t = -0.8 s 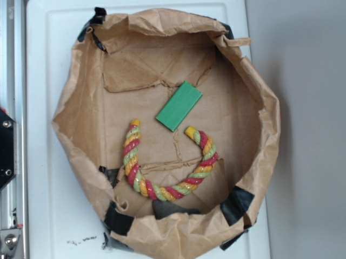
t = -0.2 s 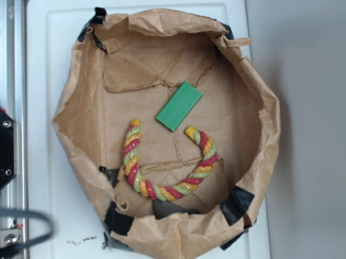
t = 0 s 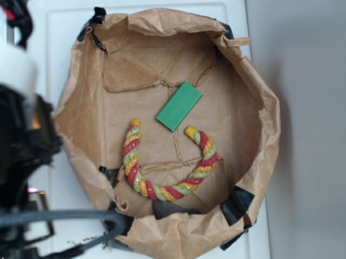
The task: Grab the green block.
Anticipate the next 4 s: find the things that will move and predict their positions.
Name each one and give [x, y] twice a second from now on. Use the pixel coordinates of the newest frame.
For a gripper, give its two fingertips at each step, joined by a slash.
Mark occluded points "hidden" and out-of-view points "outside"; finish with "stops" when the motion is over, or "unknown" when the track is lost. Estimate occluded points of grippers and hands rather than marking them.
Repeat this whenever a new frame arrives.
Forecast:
robot gripper: outside outside [132, 145]/[115, 78] [175, 146]/[154, 82] [199, 142]/[175, 84] [200, 137]/[169, 86] [201, 131]/[165, 88] [199, 126]/[163, 91] [176, 134]/[150, 106]

